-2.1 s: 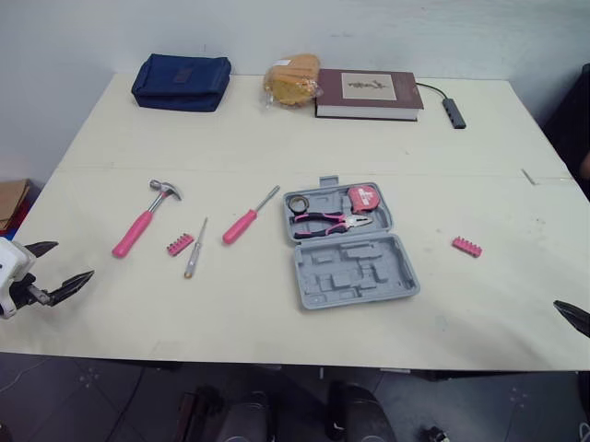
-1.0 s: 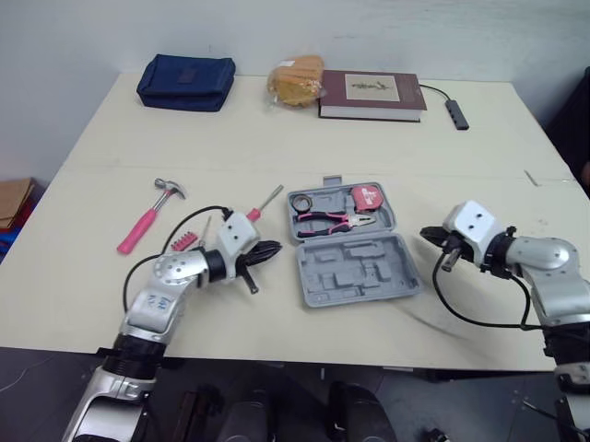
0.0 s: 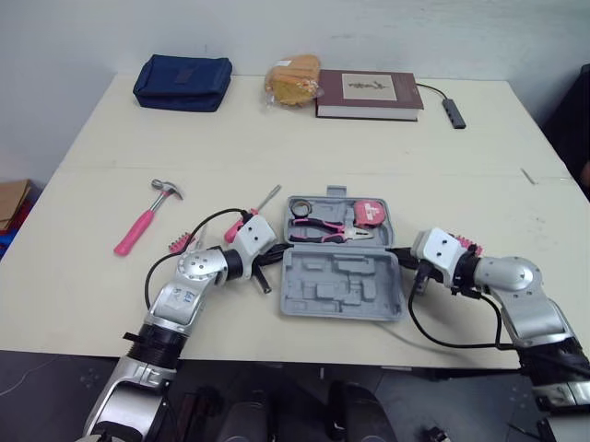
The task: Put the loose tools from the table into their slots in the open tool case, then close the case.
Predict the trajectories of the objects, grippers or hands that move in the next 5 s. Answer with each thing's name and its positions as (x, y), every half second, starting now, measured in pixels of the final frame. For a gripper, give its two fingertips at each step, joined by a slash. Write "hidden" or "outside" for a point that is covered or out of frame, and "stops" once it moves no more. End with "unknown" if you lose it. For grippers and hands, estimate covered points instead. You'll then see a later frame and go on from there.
grey plastic tool case: (340, 258) (340, 266) (340, 275) (339, 282) stops
clear-handled tester screwdriver: (197, 249) (197, 249) (197, 249) (197, 249) (197, 249) (197, 249) (197, 249) (197, 249) (197, 249) (225, 243) (295, 228)
left gripper: (289, 244)/(293, 247) (243, 235)/(255, 250) (197, 227)/(217, 254) (149, 220)/(177, 255) (95, 222)/(130, 243) (71, 221)/(112, 234) (144, 232)/(181, 248) (175, 256)/(213, 263) (193, 256)/(219, 257) (219, 245)/(227, 248) (279, 227)/(282, 238)
right gripper: (387, 249)/(387, 253) (435, 253)/(423, 272) (483, 258)/(459, 290) (522, 260)/(488, 303) (530, 254)/(489, 292) (516, 245)/(473, 282) (438, 230)/(410, 278) (410, 228)/(390, 281) (406, 233)/(386, 285) (417, 240)/(395, 291) (444, 256)/(421, 307)

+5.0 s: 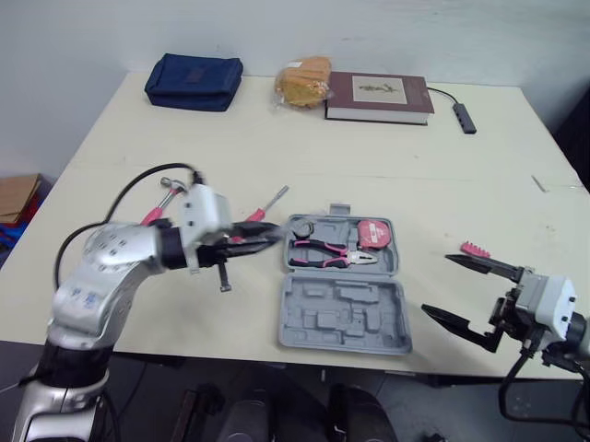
clear-handled tester screwdriver: (295, 228) (327, 270) (332, 281) (333, 284) (332, 284) (329, 285) stops
left gripper: (279, 227)/(282, 238) (313, 264)/(314, 276) (319, 274)/(321, 284) (317, 279)/(320, 288) (319, 275)/(322, 288) (327, 264)/(328, 285) (334, 272)/(336, 278) (333, 276)/(335, 282) (332, 280)/(333, 286) (294, 245)/(297, 267) (117, 253)/(146, 278)
right gripper: (444, 256)/(421, 307) (445, 268)/(421, 317) (442, 273)/(415, 321) (442, 272)/(414, 320) (442, 272)/(413, 321) (439, 275)/(411, 323) (439, 277)/(411, 324) (440, 279)/(411, 325) (441, 280)/(411, 326) (486, 285)/(451, 331) (571, 321)/(530, 359)

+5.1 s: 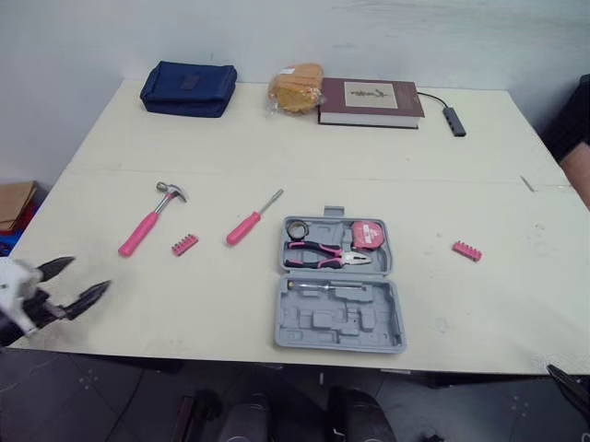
pink-handled hammer: (149, 217) (149, 217) (149, 217) (154, 217) (228, 238) (320, 264) (337, 304) stops
left gripper: (75, 258)/(111, 282) (42, 248)/(86, 262) (109, 229)/(147, 239) (141, 226)/(156, 232) (208, 242)/(213, 252) (285, 263)/(285, 280) (311, 295)/(313, 311) (323, 284)/(323, 310) (336, 274)/(333, 308) (346, 282)/(345, 289) (343, 298)/(342, 304)
right gripper: (588, 330)/(548, 366) (572, 320)/(526, 350) (462, 264)/(431, 312) (428, 248)/(402, 302) (438, 257)/(412, 310) (454, 270)/(426, 320) (441, 293)/(416, 344) (440, 290)/(413, 341) (439, 286)/(411, 338) (436, 289)/(409, 339) (440, 292)/(410, 340)

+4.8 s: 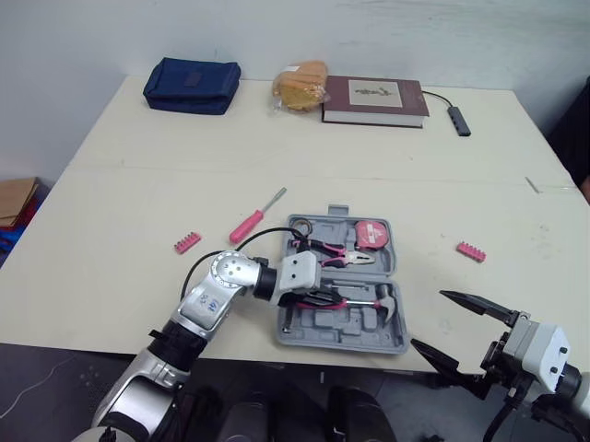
pink bit holder: (183, 244) (183, 244) (183, 244) (183, 244) (183, 244) (183, 244) (183, 244) (183, 244) (183, 244) (215, 234) (290, 308)
left gripper: (342, 296)/(341, 303) (345, 299)/(344, 305) (279, 263)/(287, 281) (213, 227)/(231, 258) (97, 236)/(130, 264) (79, 245)/(114, 268) (149, 234)/(175, 260) (167, 236)/(193, 257) (183, 238)/(193, 246) (219, 226)/(222, 241) (295, 296)/(293, 318)
right gripper: (439, 292)/(410, 340) (441, 292)/(410, 340) (487, 294)/(453, 342) (533, 297)/(496, 344) (575, 318)/(554, 358) (554, 309)/(534, 347) (493, 271)/(456, 314) (438, 250)/(405, 299) (425, 239)/(393, 288) (425, 241)/(392, 290) (428, 285)/(405, 337)

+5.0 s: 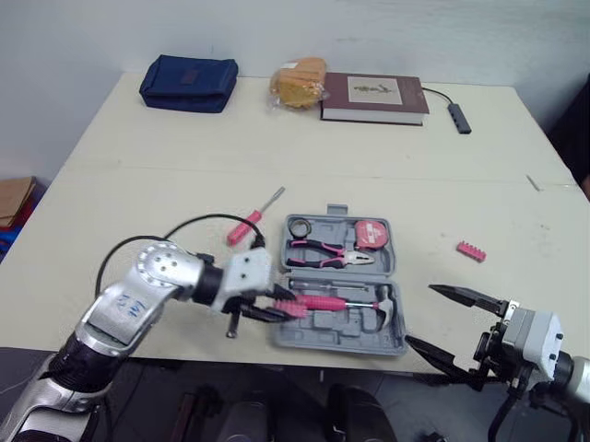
left gripper: (295, 296)/(293, 318) (299, 310)/(299, 326) (304, 309)/(306, 321) (314, 281)/(316, 329) (303, 281)/(302, 288) (304, 290)/(303, 297) (305, 300)/(304, 305) (237, 285)/(247, 296) (152, 264)/(176, 283) (145, 243)/(171, 273) (235, 226)/(249, 270)
right gripper: (428, 285)/(405, 337) (430, 296)/(406, 349) (432, 297)/(407, 350) (430, 293)/(403, 345) (422, 294)/(398, 345) (427, 293)/(401, 344) (431, 293)/(404, 342) outside outside outside (531, 256)/(494, 280)

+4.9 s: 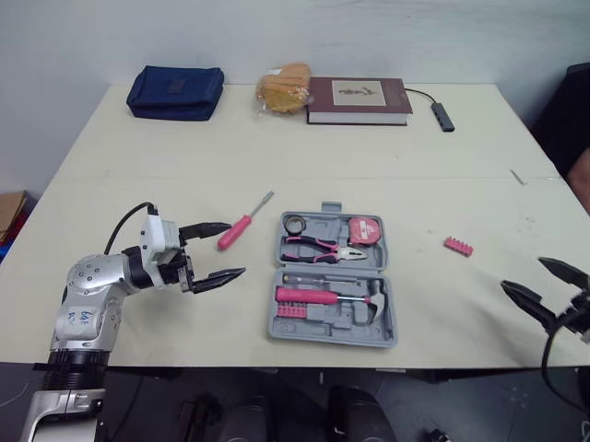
pink bit holder: (462, 247) (462, 247) (459, 247) (454, 246) (450, 246) (449, 248) (436, 257) (365, 300) (350, 316) (351, 317) (351, 312)
left gripper: (232, 226)/(246, 269) (246, 227)/(258, 272) (256, 227)/(267, 273) (258, 223)/(270, 269) (262, 223)/(274, 270) (266, 226)/(276, 273) (270, 233)/(274, 284) (278, 267)/(267, 325) (279, 273)/(268, 331) stops
right gripper: (538, 258)/(501, 283) (499, 249)/(469, 271) (472, 242)/(446, 262) (463, 241)/(437, 261) (458, 242)/(434, 263) (461, 239)/(437, 257) (438, 253)/(429, 264) (365, 290)/(363, 310) (350, 306)/(348, 325) (351, 308)/(348, 326) (352, 302)/(348, 320)

